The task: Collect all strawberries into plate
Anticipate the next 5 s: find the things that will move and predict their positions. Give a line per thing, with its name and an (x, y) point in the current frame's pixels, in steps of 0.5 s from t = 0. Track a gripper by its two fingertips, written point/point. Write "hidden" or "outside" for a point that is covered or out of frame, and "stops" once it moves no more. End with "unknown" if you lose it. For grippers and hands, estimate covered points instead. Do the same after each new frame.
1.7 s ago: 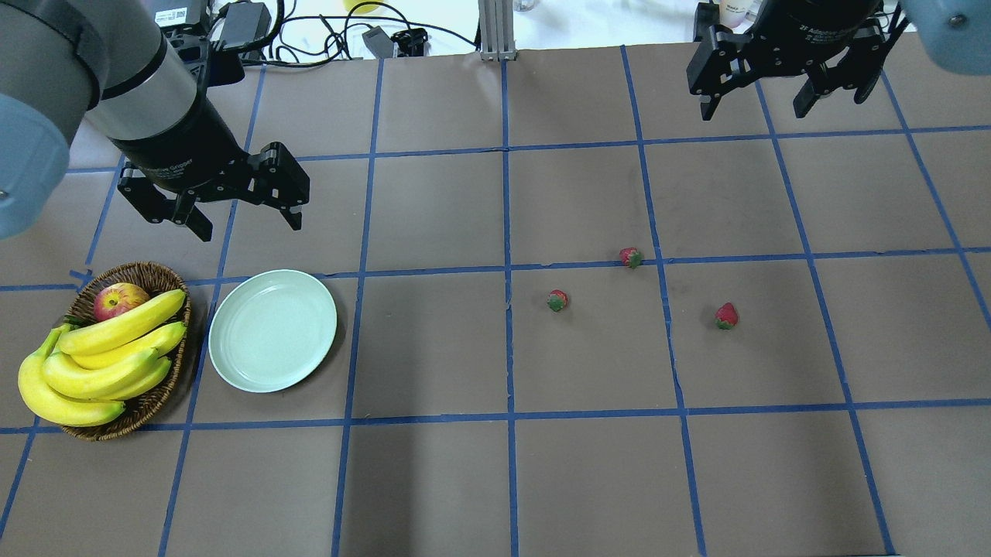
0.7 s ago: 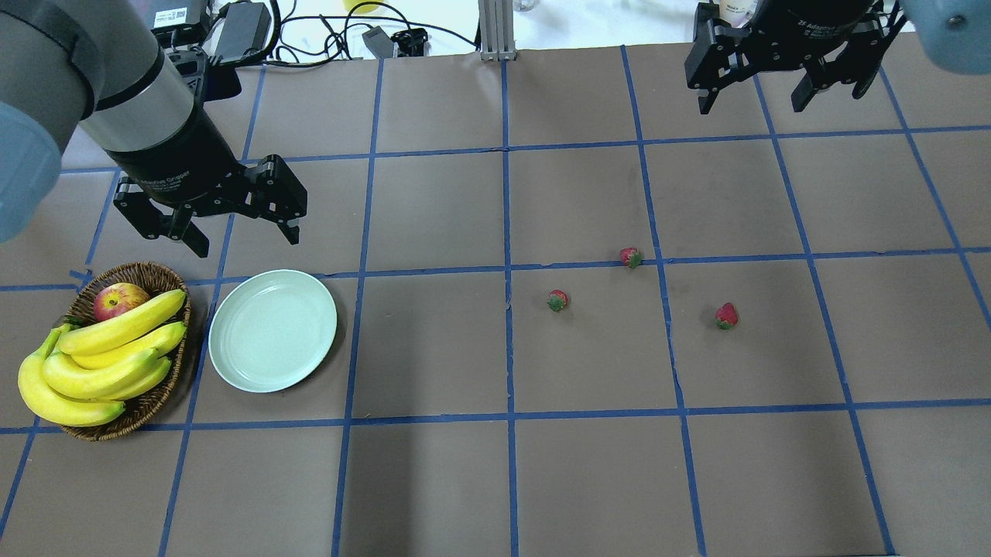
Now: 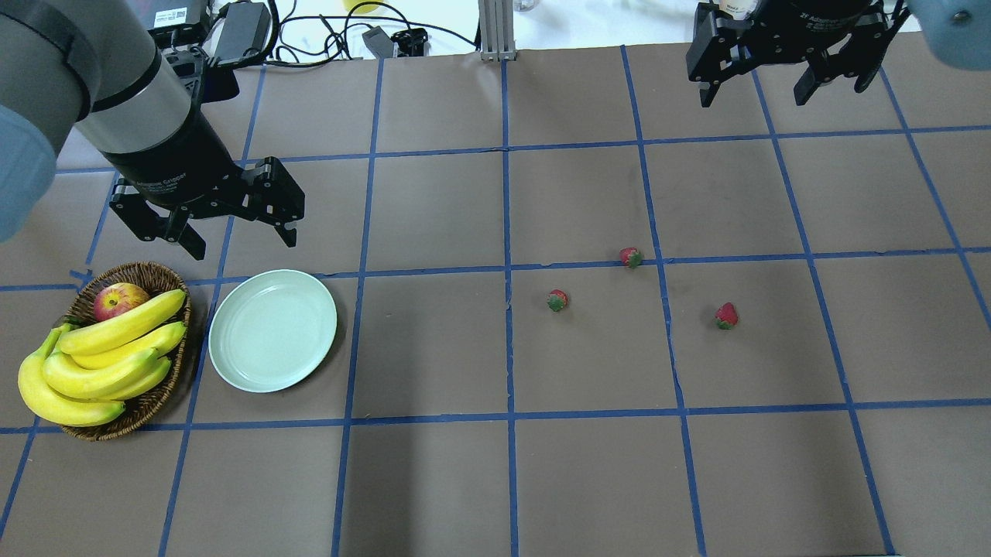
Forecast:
red strawberry: (557, 300) (557, 300) (557, 300) (557, 300) (557, 300) (557, 300) (557, 300) (557, 300) (553, 287) (489, 285) (449, 286)
robot's left gripper: (207, 253)/(290, 240) (207, 255)/(290, 243) (207, 256)/(290, 244) (208, 255)/(291, 243) (210, 254)/(293, 243) (207, 256)/(290, 244) (189, 257)/(274, 248) (183, 254)/(270, 245) (182, 250)/(269, 241) (180, 248)/(267, 239) (180, 242)/(266, 233)
robot's right gripper: (708, 99)/(795, 98) (710, 100)/(797, 98) (694, 119)/(779, 120) (624, 180)/(698, 184) (575, 248)/(638, 259) (542, 286)/(596, 300) (546, 292)/(584, 303) (545, 291)/(579, 301) (547, 281)/(565, 286) (486, 278)/(503, 285) (436, 274)/(455, 282)

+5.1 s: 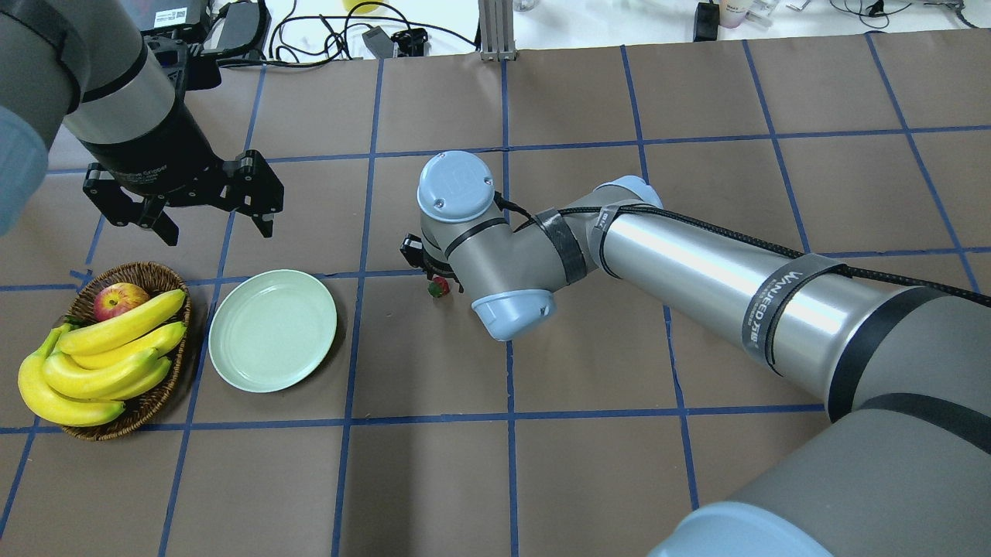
red strawberry: hidden hidden (630, 257) (630, 257) (630, 257) (630, 257) (623, 250) (538, 280) (464, 313) (456, 320) (456, 318)
robot's left gripper: (179, 239)/(266, 231) (183, 237)/(268, 232) (168, 226)/(254, 224) (162, 228)/(247, 225) (158, 228)/(243, 225) (142, 224)/(226, 219) (119, 231)/(202, 223) (112, 231)/(197, 222) (102, 229)/(189, 221) (101, 239)/(189, 232) (108, 247)/(195, 241)
robot's right gripper: (435, 272)/(461, 283) (465, 238)/(520, 254) (554, 208)/(610, 212) (599, 225)/(651, 213) (608, 257)/(654, 246) (617, 259)/(646, 253) (616, 254)/(634, 251) (527, 279)/(545, 281) (454, 311)/(473, 315) (442, 314)/(471, 320) (438, 275)/(494, 282)

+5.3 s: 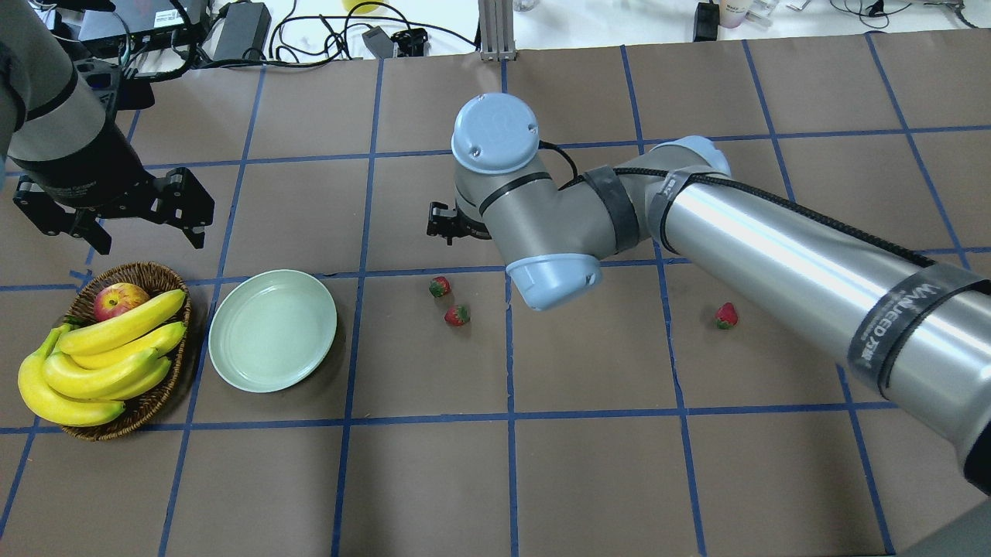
red strawberry: (726, 316) (726, 316) (726, 316) (726, 316) (726, 316) (726, 316) (664, 287) (541, 278) (484, 296) (489, 313) (489, 313)
robot's left gripper: (111, 248)/(198, 242) (117, 260)/(203, 253) (117, 260)/(202, 253) (116, 261)/(202, 254) (113, 262)/(199, 255) (114, 261)/(200, 255) (118, 258)/(203, 251) (121, 253)/(205, 246) (122, 247)/(205, 240) (131, 247)/(212, 239) (133, 246)/(214, 238)
robot's right gripper: (457, 235)/(516, 241) (547, 189)/(609, 195) (638, 224)/(700, 224) (699, 284)/(757, 283) (704, 314)/(755, 314) (716, 320)/(737, 320) (652, 286)/(672, 286) (516, 275)/(536, 278) (470, 294)/(490, 299) (462, 287)/(501, 298) (487, 259)/(548, 271)

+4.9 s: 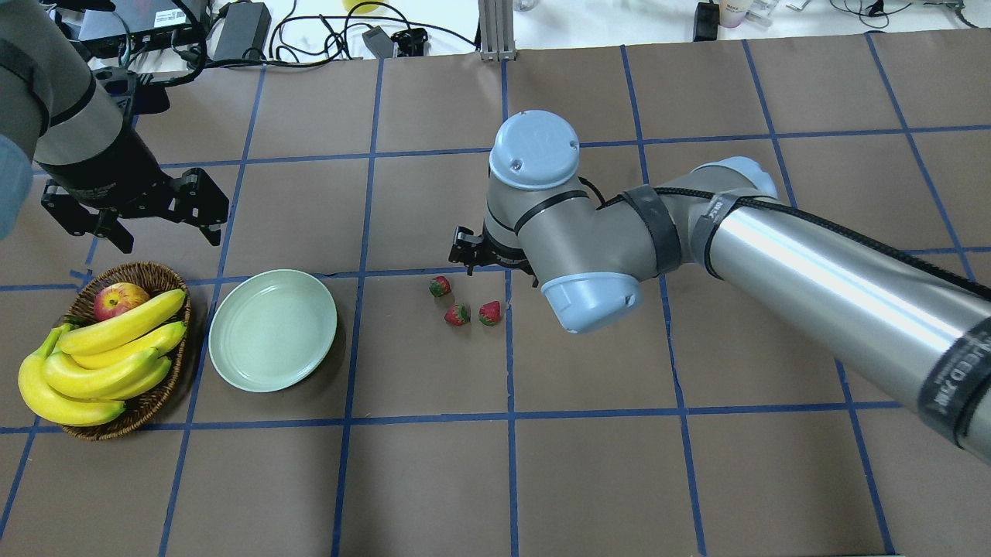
robot's left gripper: (133, 247)/(214, 239) (133, 242)/(214, 235) (135, 242)/(216, 235) (129, 243)/(212, 236) (135, 243)/(216, 236) (238, 224)/(302, 209) (334, 228)/(391, 217) (380, 248)/(432, 242) (397, 274)/(448, 270) (401, 283)/(449, 280) (409, 287)/(454, 284)
robot's right gripper: (475, 269)/(533, 281) (524, 222)/(596, 232) (559, 179)/(651, 185) (611, 147)/(707, 152) (697, 112)/(790, 115) (722, 120)/(813, 122) (697, 120)/(783, 122) (675, 130)/(761, 133) stops

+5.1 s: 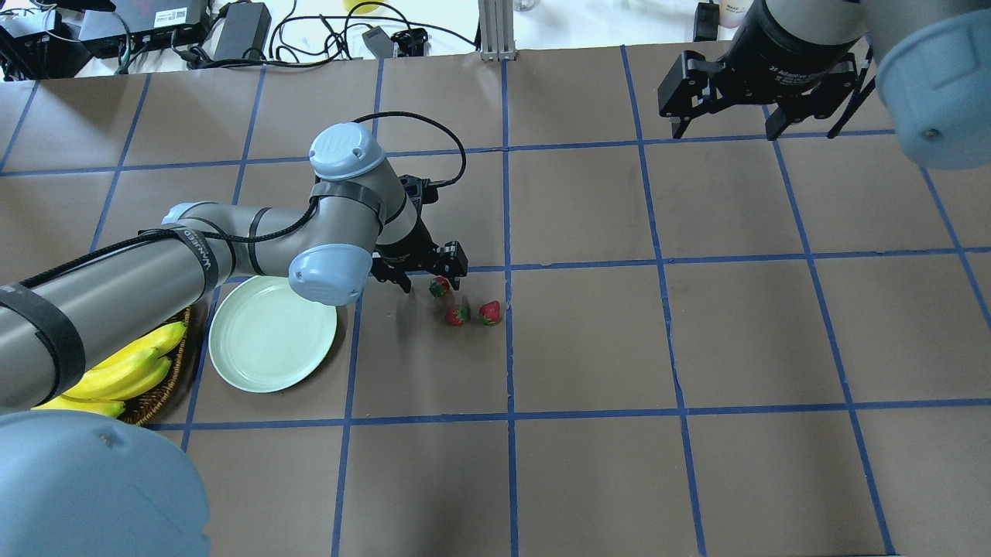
red strawberry: (440, 286) (433, 281) (374, 237) (306, 260) (246, 304) (258, 353) (262, 367) stops
robot's left gripper: (410, 288)/(454, 285) (425, 286)/(443, 286) (378, 235)/(396, 233) (271, 251)/(291, 249) (242, 305)/(261, 303) (237, 317)/(269, 312) (257, 272)/(312, 263) (355, 251)/(411, 245) (390, 279)/(444, 284) (409, 296)/(457, 307) (421, 306)/(467, 319)

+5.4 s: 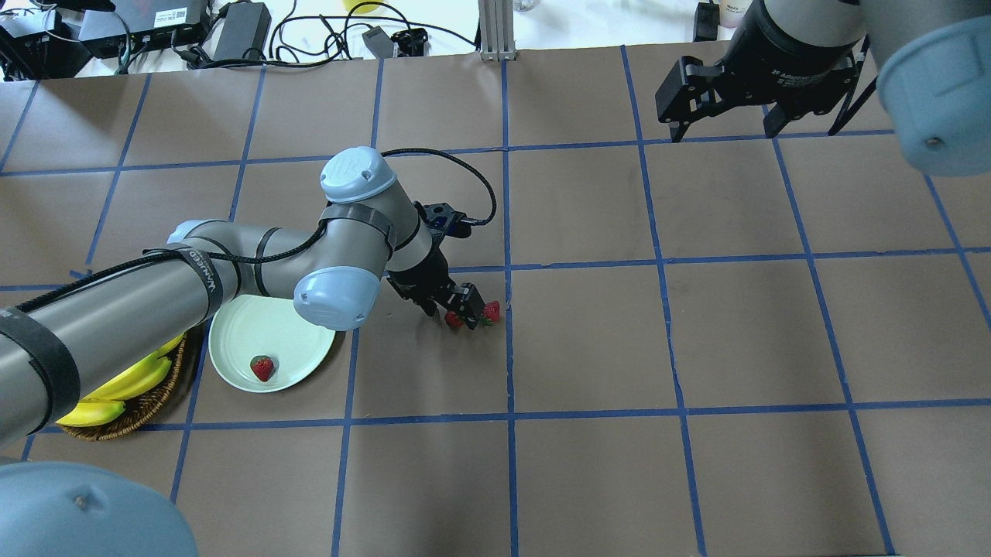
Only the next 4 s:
red strawberry: (455, 319) (455, 313) (429, 283) (333, 258) (258, 276) (249, 301) (249, 311) stops
robot's left gripper: (433, 312)/(473, 324) (448, 319)/(466, 325) (436, 287)/(454, 293) (322, 251)/(341, 254) (248, 287)/(266, 287) (243, 305)/(264, 305) (229, 299)/(277, 298) (291, 279)/(341, 279) (387, 275)/(439, 277)

